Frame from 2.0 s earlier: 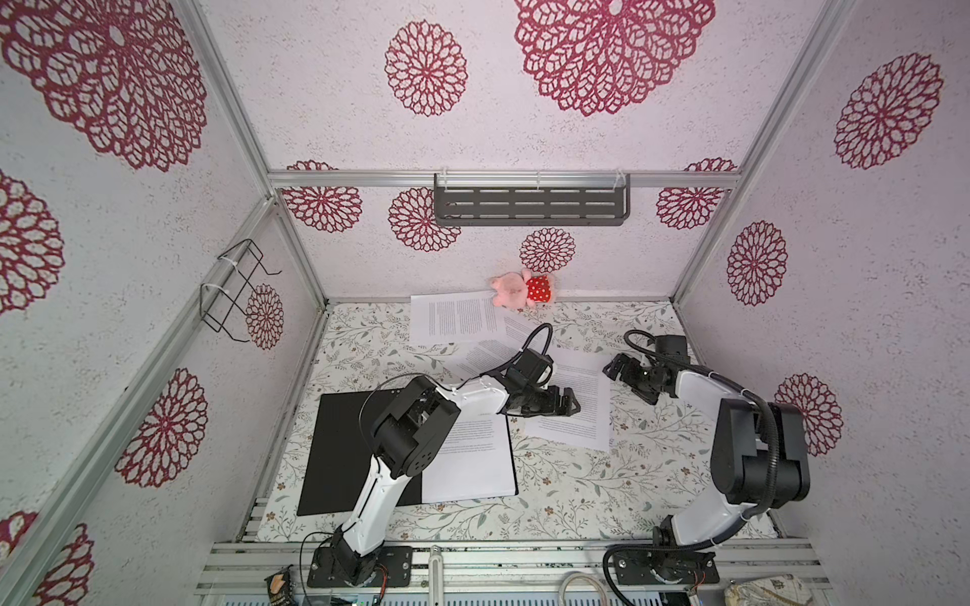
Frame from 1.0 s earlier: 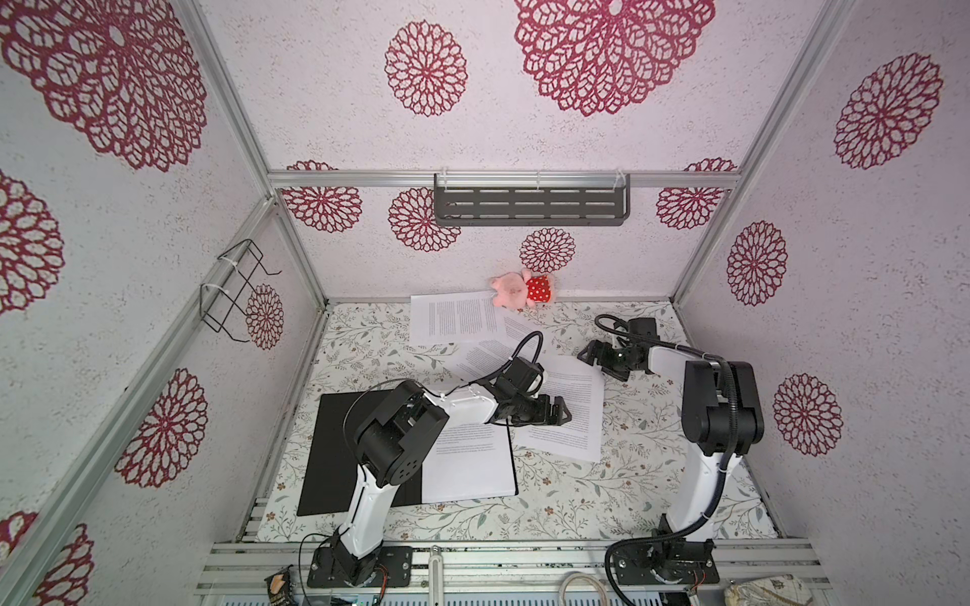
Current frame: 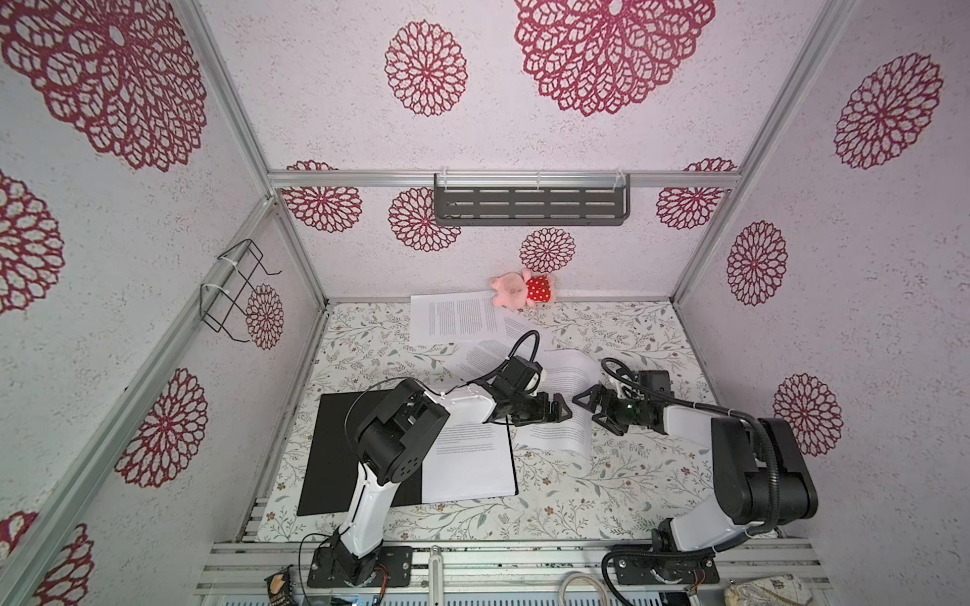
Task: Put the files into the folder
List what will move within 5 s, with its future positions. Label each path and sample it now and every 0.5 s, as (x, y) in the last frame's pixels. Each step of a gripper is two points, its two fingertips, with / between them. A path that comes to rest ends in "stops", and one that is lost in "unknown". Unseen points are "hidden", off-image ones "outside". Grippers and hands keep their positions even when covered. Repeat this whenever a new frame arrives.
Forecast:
robot's right gripper: (573, 401)/(592, 419) (572, 411)/(588, 432) (565, 375)/(578, 395) (559, 396)/(571, 419) (561, 395)/(573, 418) (569, 380)/(582, 399) (568, 381)/(579, 393) (571, 387)/(579, 395) stops

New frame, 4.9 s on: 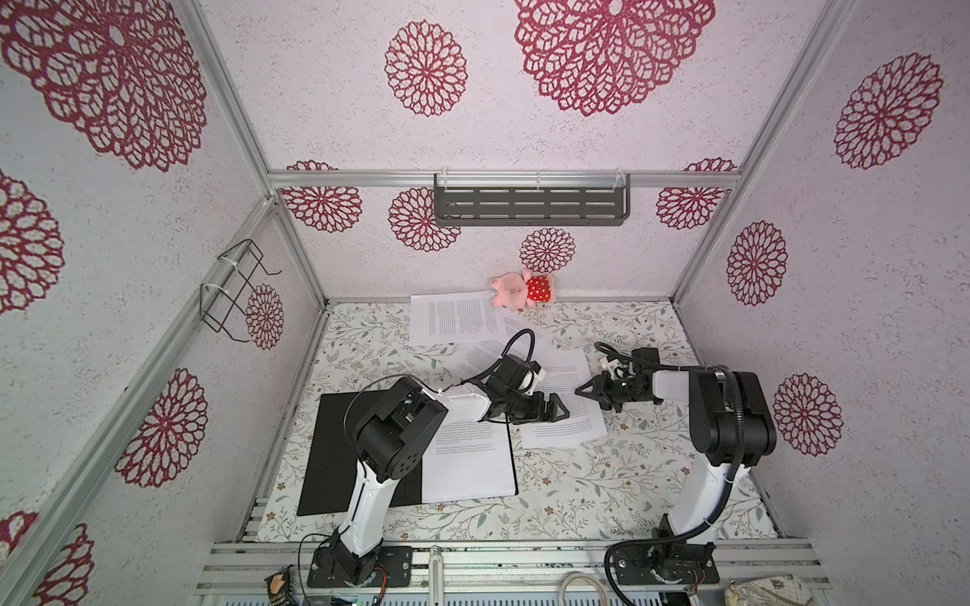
printed white paper sheet: (556, 398) (556, 398) (556, 398) (556, 398) (567, 388) (581, 369) (534, 358) (499, 378) (482, 410) (471, 430) (467, 435)
robot's left gripper: (538, 418)/(566, 415) (538, 418)/(566, 415) (537, 418)/(565, 415) (530, 413)/(559, 408) (533, 374)/(562, 371) (444, 370)/(480, 373) (402, 403)/(441, 407) (407, 405)/(445, 410) (409, 408)/(447, 414) (403, 413)/(442, 418) (403, 417)/(442, 422)
robot's right gripper: (577, 391)/(582, 397) (574, 392)/(579, 397) (574, 394)/(577, 397) (575, 396)/(576, 397) (589, 379)/(590, 379) (587, 360)/(588, 361) (517, 352)/(519, 353) (505, 361)/(507, 361) (506, 408)/(507, 409) (494, 415)/(496, 415) (489, 425)/(491, 426)

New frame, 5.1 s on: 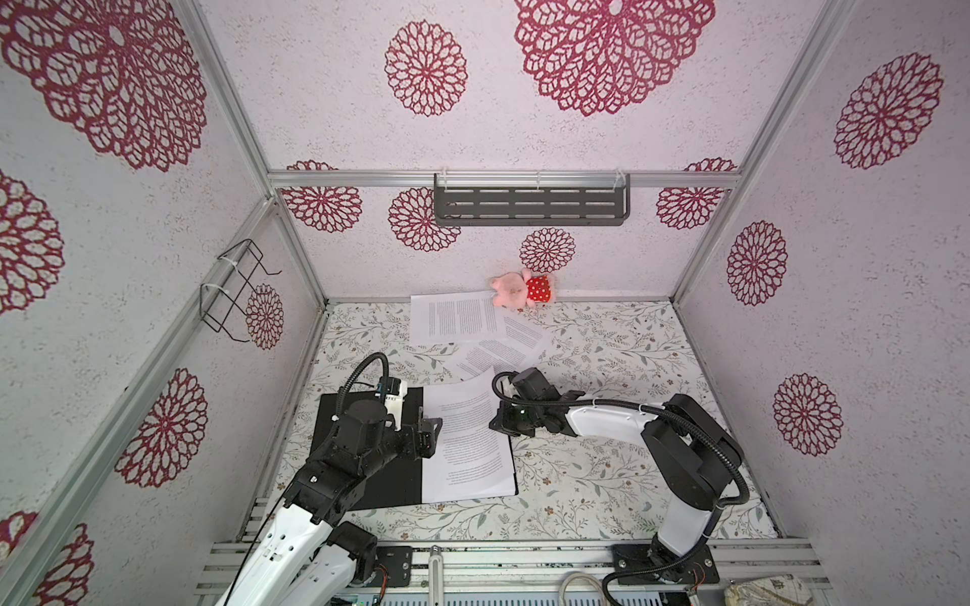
robot's left gripper: (403, 417)/(442, 422) (403, 417)/(442, 422) (402, 417)/(441, 422) (402, 417)/(441, 422) (402, 417)/(441, 422) (401, 418)/(441, 423) (401, 418)/(441, 423) (401, 418)/(441, 423) (410, 419)/(448, 422) (458, 379)/(491, 372) (469, 366)/(498, 357)
robot's right gripper: (490, 426)/(491, 426) (488, 429)/(490, 429) (485, 431)/(487, 431) (485, 432)/(486, 432) (484, 433)/(485, 433) (482, 432)/(486, 433) (474, 433)/(492, 439) (478, 435)/(502, 443) (533, 382)/(563, 394) (546, 350)/(572, 363) (543, 335)/(564, 349)

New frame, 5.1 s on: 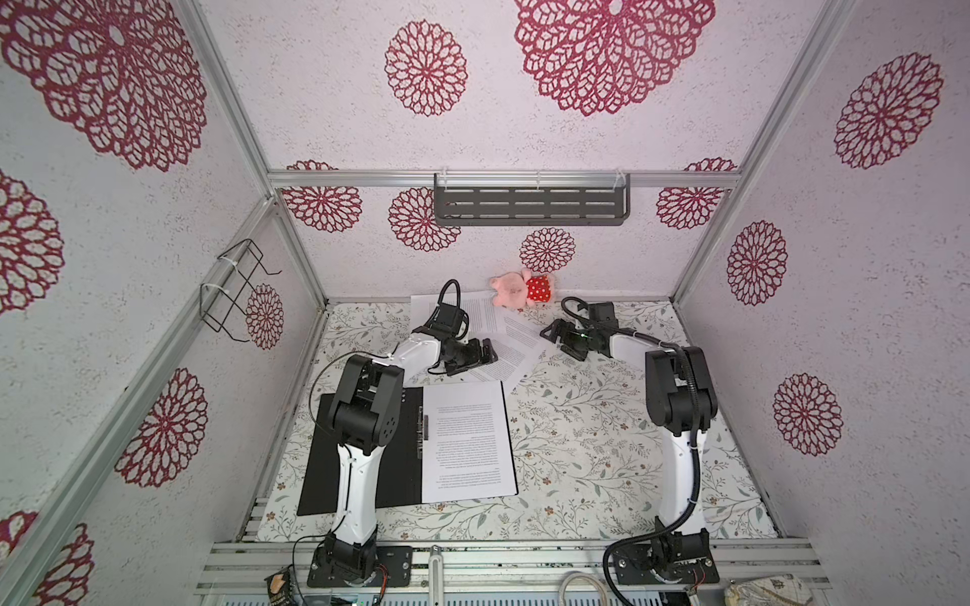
printed white paper sheet: (499, 351) (499, 351) (497, 351) (497, 350) (497, 350) (499, 351) (510, 357) (531, 354) (552, 360) (550, 351) (491, 370)
robot's left gripper: (468, 367)/(496, 358) (467, 369)/(495, 360) (467, 369)/(495, 360) (469, 369)/(497, 360) (469, 369)/(497, 360) (471, 369)/(498, 360) (464, 343)/(493, 332) (449, 344)/(480, 337) (426, 379)/(460, 378) (421, 380)/(455, 381) (417, 379)/(453, 379)
robot's right gripper: (542, 333)/(562, 347) (538, 327)/(555, 342) (527, 328)/(543, 345) (514, 341)/(524, 356) (518, 350)/(524, 360) (523, 358)/(523, 360) (534, 361)/(535, 362) (549, 357)/(550, 358) (568, 358)/(569, 358) (548, 342)/(550, 342) (490, 362)/(491, 363)

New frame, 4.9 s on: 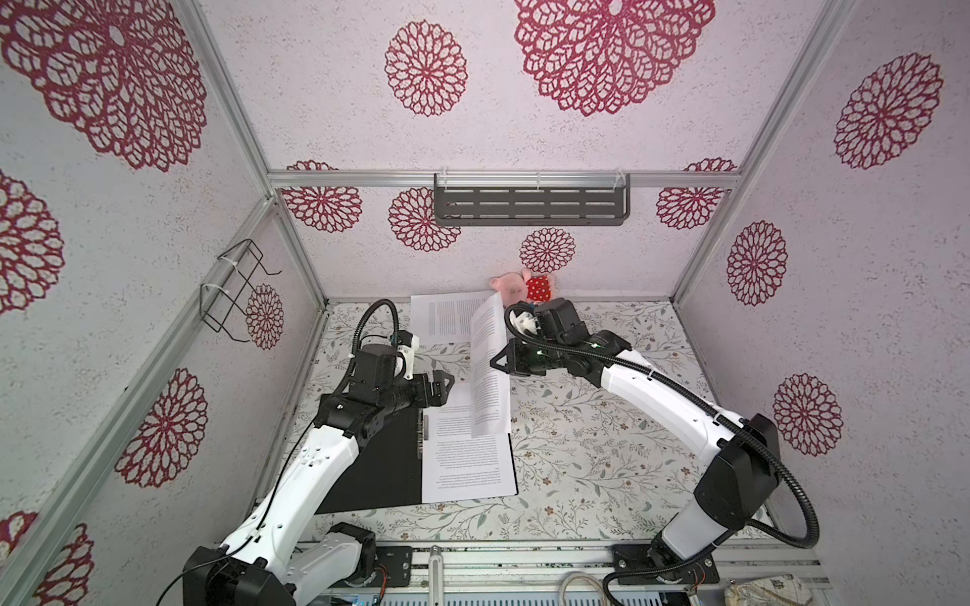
printed white paper sheet: (490, 365) (499, 405) (491, 420) (483, 430) (476, 433) (468, 437) stops
robot's left gripper: (418, 379)/(453, 379) (416, 381)/(452, 381) (408, 405)/(445, 404) (400, 415)/(438, 413) (400, 416)/(437, 414) (400, 416)/(438, 414) (400, 416)/(438, 414) (400, 416)/(438, 414) (400, 416)/(438, 414) (400, 416)/(438, 413) (404, 405)/(441, 398)
robot's right gripper: (492, 362)/(493, 362) (522, 400)/(524, 400) (515, 413)/(516, 413) (501, 422)/(502, 422) (491, 432)/(492, 432) (487, 431)/(488, 431) (485, 434)/(487, 434) (485, 435)/(487, 435) (483, 435)/(493, 435) (482, 427)/(499, 427) (515, 386)/(548, 390)

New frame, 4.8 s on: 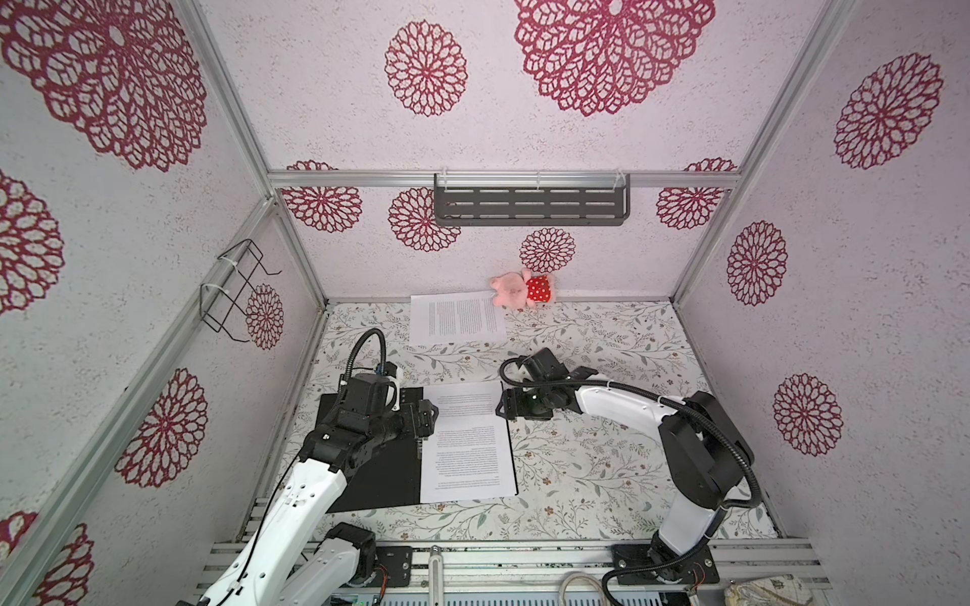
printed white paper sheet: (458, 318) (458, 318) (458, 318) (460, 319) (473, 323) (494, 335) (503, 343) (490, 344) (504, 349) (532, 361) (551, 369)
robot's left gripper: (400, 416)/(438, 411) (417, 358)/(450, 346) (421, 337)/(448, 325) (421, 338)/(447, 326) (438, 348)/(464, 338) (489, 372)/(518, 367) (486, 369)/(514, 360) (455, 348)/(483, 338) (459, 354)/(487, 346) (502, 372)/(532, 370) (516, 381)/(546, 381)
robot's right gripper: (497, 411)/(522, 412) (527, 375)/(559, 380) (543, 395)/(574, 401) (546, 403)/(578, 409) (551, 379)/(581, 390) (547, 372)/(573, 384) (550, 375)/(575, 388) (548, 377)/(573, 390) (545, 371)/(570, 383) (556, 367)/(580, 381) (568, 356)/(590, 372)

